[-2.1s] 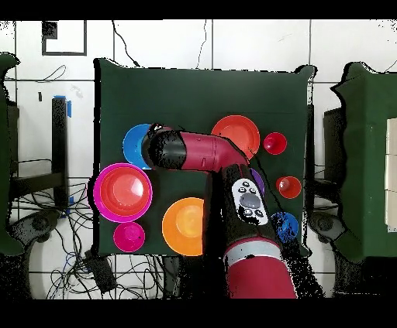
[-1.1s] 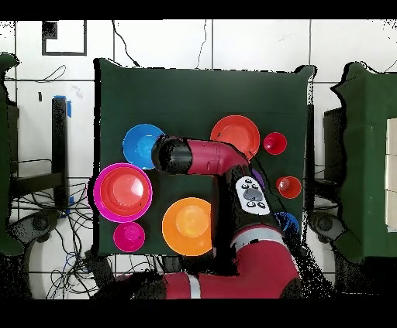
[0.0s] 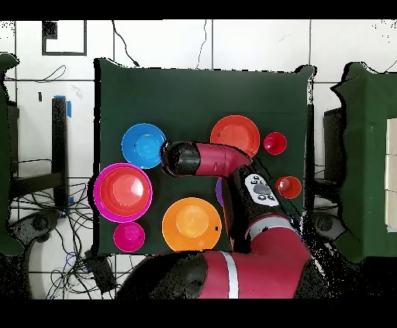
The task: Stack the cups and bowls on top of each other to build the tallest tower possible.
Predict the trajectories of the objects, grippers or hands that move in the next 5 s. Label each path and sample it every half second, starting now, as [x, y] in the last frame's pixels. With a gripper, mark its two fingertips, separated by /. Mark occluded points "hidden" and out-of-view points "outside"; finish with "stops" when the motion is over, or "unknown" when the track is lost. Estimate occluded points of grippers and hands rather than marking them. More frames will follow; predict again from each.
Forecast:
blue bowl: [144, 145] [143, 145] [143, 145] [143, 145] [143, 145] [143, 145] [135, 142] [135, 136] [135, 129] [134, 129] [130, 141]
gripper: [171, 147]/[182, 151] [169, 143]/[181, 147] [168, 143]/[180, 147] [164, 145]/[175, 149] [154, 149]/[165, 153] [152, 153]/[156, 154] [153, 143]/[154, 143] [154, 140]/[154, 140] [156, 133]/[156, 133] [156, 133]/[156, 133] [153, 149]/[153, 149]

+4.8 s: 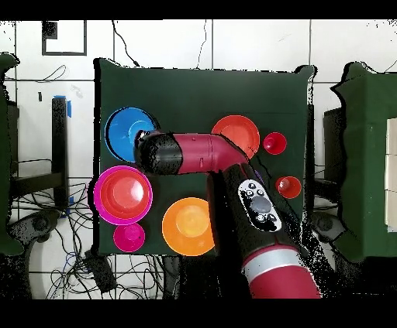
blue bowl: [131, 135] [127, 151] [124, 159] [118, 165] [110, 169] [113, 165] [122, 158] [127, 157] [128, 154] [130, 151] [132, 151]
gripper: [156, 139]/[156, 139] [153, 155]/[153, 155] [148, 165]/[148, 165] [144, 170]/[144, 170] [135, 174]/[135, 174] [136, 167]/[136, 167] [145, 163]/[145, 163] [148, 163]/[148, 163] [149, 158]/[149, 158] [150, 157]/[150, 157] [153, 158]/[153, 158]

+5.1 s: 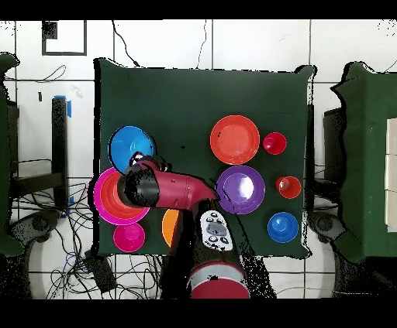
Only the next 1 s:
gripper: [153, 157]/[153, 157] [155, 159]/[155, 159] [158, 164]/[158, 164]

